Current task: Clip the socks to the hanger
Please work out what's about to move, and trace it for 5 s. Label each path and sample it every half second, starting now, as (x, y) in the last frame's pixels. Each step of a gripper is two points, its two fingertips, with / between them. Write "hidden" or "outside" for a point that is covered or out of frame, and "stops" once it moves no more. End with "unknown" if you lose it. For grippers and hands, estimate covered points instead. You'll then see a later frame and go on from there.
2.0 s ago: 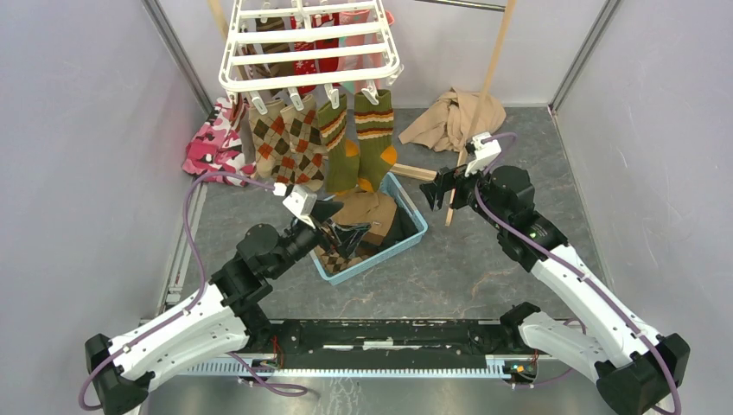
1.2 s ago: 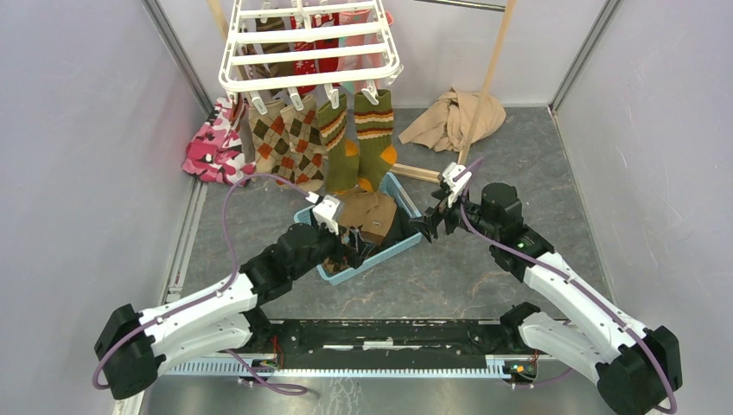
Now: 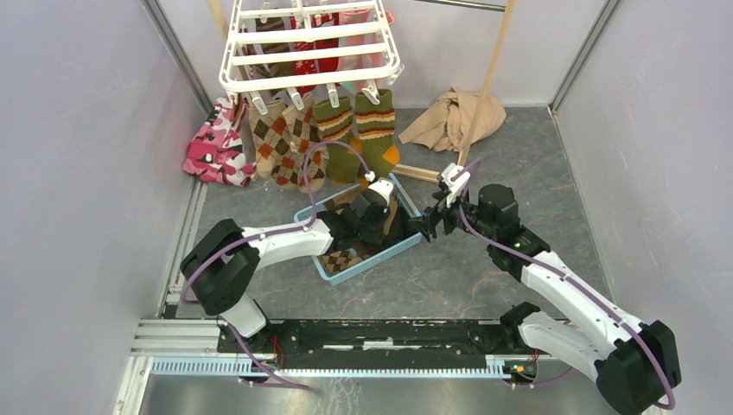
robot's left gripper: (376, 228)/(381, 230) (379, 217)/(381, 218) (374, 221)/(374, 221) (374, 221)/(374, 221) (374, 224)/(374, 224) (368, 223)/(373, 224) (341, 209)/(357, 228) (347, 191)/(362, 223) (356, 185)/(367, 208) (362, 194)/(362, 194) (366, 194)/(366, 194)
robot's right gripper: (410, 220)/(432, 196) (409, 222)/(429, 197) (398, 240)/(410, 207) (378, 242)/(382, 207) (373, 239)/(373, 221) (374, 228)/(374, 228) (372, 215)/(372, 215) (371, 198)/(371, 198) (371, 199)/(371, 199) (370, 207)/(374, 192) (372, 209)/(377, 189)

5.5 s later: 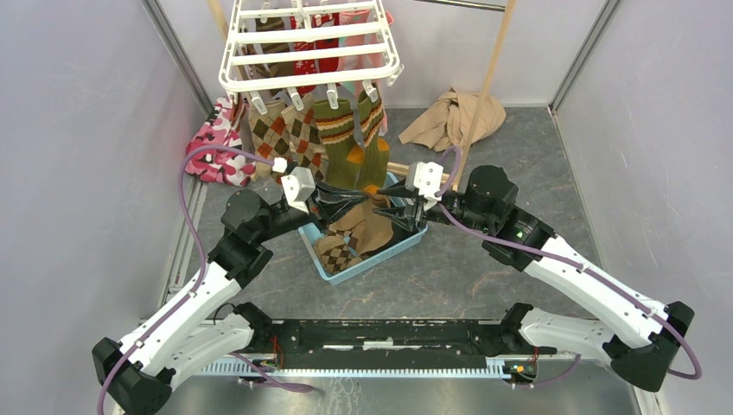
plain brown sock: (373, 226) (376, 226) (376, 225) (382, 221) (391, 216) (419, 191) stops
green striped sock: (371, 142) (371, 142) (371, 142) (371, 142) (371, 142) (371, 142) (371, 142) (372, 142) (372, 142) (355, 156) (320, 148)
robot's left gripper: (366, 194)/(366, 194) (365, 194)/(365, 194) (365, 193)/(365, 193) (365, 192)/(365, 192) (344, 173)/(362, 203) (341, 144)/(367, 162) (349, 130)/(369, 137) (356, 129)/(372, 134) (369, 128)/(369, 128) (345, 129)/(345, 129) (314, 131)/(314, 131)
robot's right gripper: (373, 209)/(377, 192) (377, 211)/(381, 194) (375, 206)/(379, 192) (376, 200)/(376, 199) (390, 191)/(390, 191) (420, 167)/(420, 167) stops

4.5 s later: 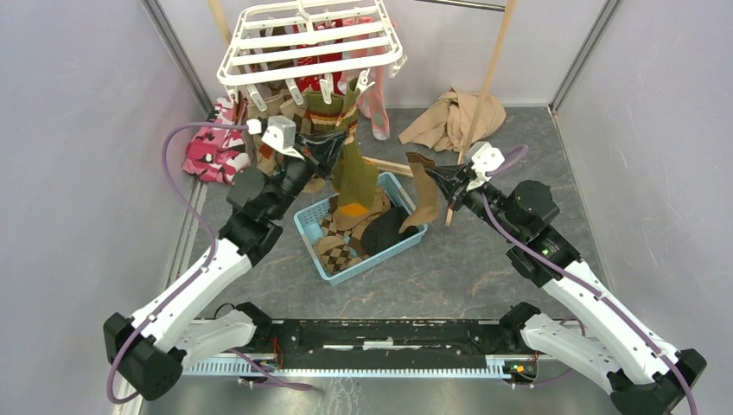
plain brown sock: (423, 191) (421, 191) (418, 195) (417, 196) (415, 197) (407, 188) (398, 179) (399, 177) (396, 179) (381, 186) (354, 199)
green striped sock: (355, 156) (320, 148) (297, 145) (281, 138) (267, 133) (270, 138) (274, 142) (275, 144) (276, 146) (280, 147) (289, 150)
robot's left gripper: (346, 129)/(346, 129) (315, 131)/(315, 131) (278, 116)/(278, 116) (252, 109)/(252, 109) (250, 106)/(250, 106) (250, 105)/(250, 105) (261, 119)/(261, 119) (261, 122)/(261, 122) (262, 127)/(263, 126) (260, 133)/(265, 131) (245, 146)/(260, 141)
robot's right gripper: (427, 166)/(427, 166) (425, 166)/(425, 166) (420, 169)/(420, 169) (419, 170)/(419, 170) (416, 172)/(416, 172) (410, 172)/(410, 172) (396, 149)/(396, 149) (402, 143)/(402, 143) (397, 145)/(397, 145) (369, 157)/(369, 157) (324, 174)/(324, 174)

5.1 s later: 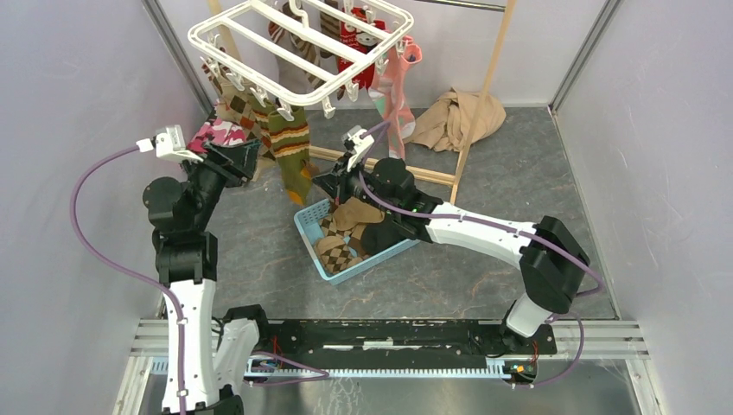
plain brown sock: (347, 203) (342, 203) (339, 203) (341, 203) (342, 201) (358, 199) (375, 200) (381, 201) (384, 201) stops
green striped sock: (292, 151) (299, 150) (305, 148) (308, 147) (313, 147) (318, 150) (326, 151) (338, 152) (347, 153) (344, 146) (343, 147)
robot's left gripper: (243, 144)/(259, 139) (284, 133)/(300, 146) (315, 124)/(338, 142) (317, 107)/(343, 127) (315, 101)/(342, 119) (317, 114)/(344, 135) (323, 137)/(348, 166) (352, 116)/(382, 140) (350, 104)/(385, 121) (341, 97)/(378, 112) (348, 95)/(384, 111)
robot's right gripper: (315, 176)/(315, 176) (310, 174)/(310, 174) (308, 176)/(308, 176) (307, 175)/(307, 175) (324, 179)/(324, 179) (353, 173)/(353, 173) (379, 169)/(379, 169) (384, 169)/(384, 169) (389, 170)/(389, 170) (392, 168)/(392, 168) (396, 167)/(396, 167)

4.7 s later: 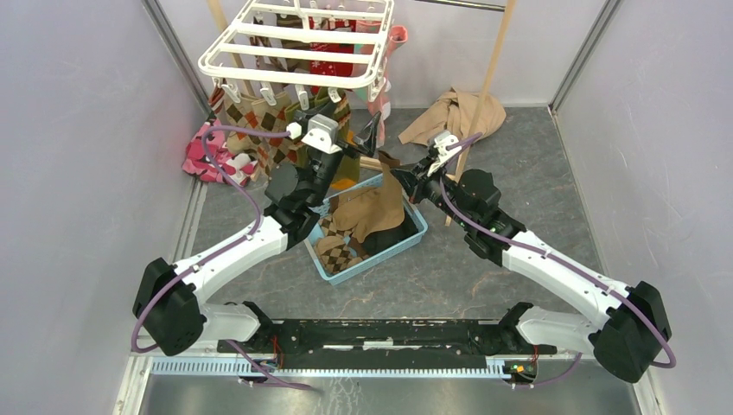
plain brown sock: (387, 199) (390, 198) (391, 197) (393, 196) (394, 195) (395, 194) (395, 194) (391, 189) (375, 178) (355, 166) (342, 162)
green striped sock: (344, 146) (343, 148) (344, 156) (350, 150) (354, 150) (355, 149) (356, 152) (346, 150) (330, 147) (313, 148) (305, 148)
robot's left gripper: (342, 95)/(379, 110) (351, 96)/(386, 113) (357, 95)/(390, 109) (362, 86)/(394, 98) (369, 80)/(400, 89) (366, 71)/(397, 79) (376, 73)/(389, 76) (364, 73)/(375, 75) (349, 73)/(359, 74) (332, 68)/(340, 67) (329, 71)/(335, 71)
robot's right gripper: (393, 167)/(393, 167) (396, 168)/(396, 168) (396, 167)/(396, 167) (398, 167)/(398, 167) (400, 167)/(400, 167) (400, 166)/(400, 166) (402, 166)/(402, 166) (398, 167)/(398, 167) (376, 148)/(376, 148) (351, 136)/(351, 136) (339, 125)/(339, 125)

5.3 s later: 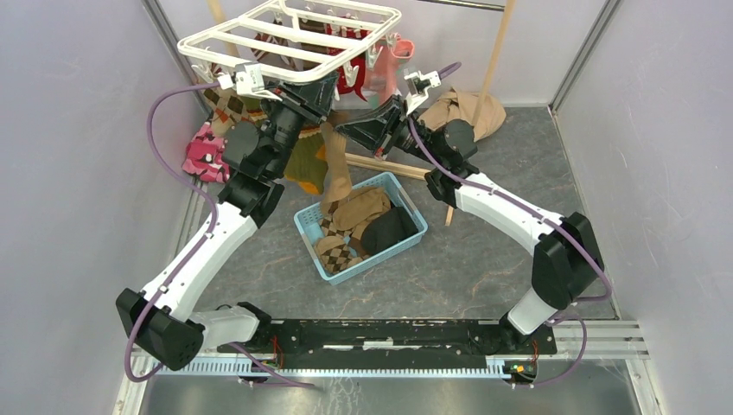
plain brown sock: (336, 162) (347, 155) (354, 151) (346, 152) (348, 150) (350, 142) (343, 148) (348, 142) (337, 150) (345, 142) (349, 146)
robot's left gripper: (328, 72)/(334, 71) (324, 72)/(330, 72) (324, 73)/(330, 72) (325, 73)/(330, 72) (325, 73)/(330, 72) (324, 73)/(330, 72) (324, 73)/(330, 72) (324, 73)/(330, 72) (324, 73)/(330, 72) (318, 74)/(331, 72) (307, 86)/(328, 80)
robot's right gripper: (336, 125)/(336, 125) (344, 120)/(344, 120) (347, 120)/(347, 120) (343, 116)/(343, 116) (341, 115)/(341, 115) (344, 113)/(344, 113) (339, 116)/(339, 116) (339, 110)/(339, 110) stops

